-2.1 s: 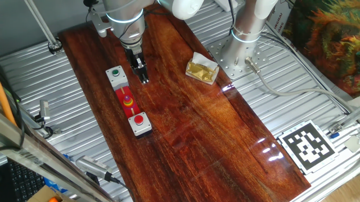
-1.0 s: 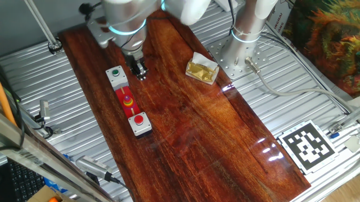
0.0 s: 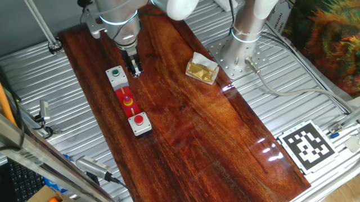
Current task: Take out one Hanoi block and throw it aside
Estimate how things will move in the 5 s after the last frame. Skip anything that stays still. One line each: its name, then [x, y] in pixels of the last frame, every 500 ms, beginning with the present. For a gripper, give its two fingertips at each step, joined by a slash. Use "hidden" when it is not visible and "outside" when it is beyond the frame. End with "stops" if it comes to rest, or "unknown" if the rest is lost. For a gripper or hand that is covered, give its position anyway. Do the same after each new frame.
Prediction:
gripper: [135, 76]/[135, 76] [132, 79]/[132, 79] [129, 84]/[129, 84] [125, 88]/[125, 88] [127, 96]/[127, 96] [127, 96]/[127, 96] [127, 96]/[127, 96] [127, 98]/[126, 95] stops

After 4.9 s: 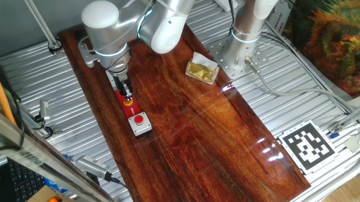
small purple Hanoi ring: [127, 99] [127, 99] [127, 99] [127, 99] [128, 98] [128, 97] [130, 93] [137, 90] [147, 85] hidden hidden
gripper: [128, 99]/[126, 95] [128, 99]/[126, 96] [127, 99]/[126, 96] [127, 99]/[126, 96] [127, 98]/[126, 96] [127, 97]/[125, 94] [128, 95]/[126, 93] [136, 90]/[135, 87] [146, 86]/[144, 84] stops

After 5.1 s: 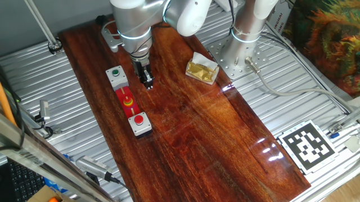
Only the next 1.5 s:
gripper: [147, 88]/[143, 82] [147, 88]/[142, 82] [146, 88]/[141, 82] [135, 93]/[131, 86]

